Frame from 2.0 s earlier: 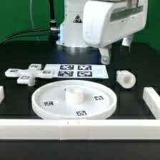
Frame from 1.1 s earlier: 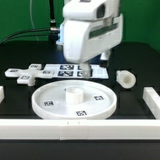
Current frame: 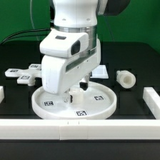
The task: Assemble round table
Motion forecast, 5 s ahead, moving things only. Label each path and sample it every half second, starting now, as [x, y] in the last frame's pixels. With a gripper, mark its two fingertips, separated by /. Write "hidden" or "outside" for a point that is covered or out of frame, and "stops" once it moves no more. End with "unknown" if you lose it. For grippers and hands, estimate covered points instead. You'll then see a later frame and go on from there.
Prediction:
white round tabletop: [74, 100] [75, 100] [75, 100] [87, 103] [96, 105] [102, 105] [107, 105] stops
gripper: [69, 102]/[82, 91] [69, 102]/[79, 93] [70, 101]/[79, 94] [84, 105]/[91, 97] [100, 107]/[106, 99] [104, 107]/[110, 99] [100, 105]/[110, 93] [102, 81]/[122, 75] [115, 79]/[135, 73] [115, 70]/[139, 68] [115, 70]/[139, 67]

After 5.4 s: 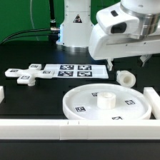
white cylindrical table leg: [126, 79] [126, 79] hidden hidden hidden hidden hidden [121, 63] [116, 58] [109, 59] [103, 65]
gripper: [114, 69]/[138, 66] [114, 72]/[137, 69] [117, 77]/[139, 75] [116, 83]/[138, 80] [121, 83]/[134, 82] [121, 79]/[135, 76] [113, 63]/[127, 57] [108, 64]/[124, 59] [108, 60]/[124, 57] [102, 60]/[119, 57] [94, 65]/[113, 63]

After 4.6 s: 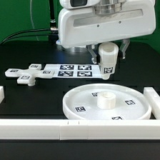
white round tabletop: [107, 105] [107, 105] [107, 105] [106, 105] [105, 104] [104, 104] stops
white cylindrical table leg: [108, 60] [102, 66] [105, 69] [107, 72] [107, 76] [106, 79] stops
gripper: [100, 62]/[118, 58] [93, 65]/[112, 64] [93, 65]/[112, 63] [100, 71]/[119, 70] [101, 76]/[119, 75] [98, 78]/[116, 77] [88, 73]/[118, 71] [86, 66]/[116, 65] [91, 72]/[119, 69] [91, 75]/[119, 70] [93, 72]/[121, 67]

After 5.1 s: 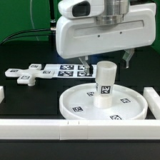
white round tabletop: [104, 104] [104, 104] [106, 103] [107, 104] stops
gripper: [92, 74]/[121, 68] [96, 74]/[114, 71] [96, 73]/[115, 72] [98, 72]/[115, 73] [99, 71]/[113, 74] [109, 70]/[113, 75] [107, 69]/[116, 76] [103, 71]/[125, 75] [99, 72]/[130, 72] [97, 74]/[127, 71] [100, 78]/[121, 71]

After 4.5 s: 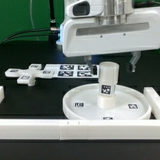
gripper: [97, 74]/[127, 71] [100, 78]/[121, 71] [103, 79]/[115, 71] [111, 81]/[109, 72] [111, 82]/[103, 73] [109, 81]/[105, 75] [107, 81]/[107, 75] [104, 80]/[115, 75] [101, 79]/[117, 76] [99, 77]/[118, 78] [102, 76]/[118, 80]

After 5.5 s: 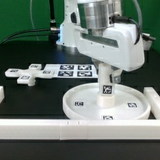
gripper: [103, 76]/[114, 81] [105, 76]/[114, 83] [104, 75]/[123, 82] [97, 77]/[125, 80] [95, 79]/[125, 77] [96, 81]/[123, 76] [98, 83]/[118, 74] [105, 84]/[115, 73] [108, 84]/[107, 73] [119, 84]/[106, 74] [119, 85]/[98, 75]

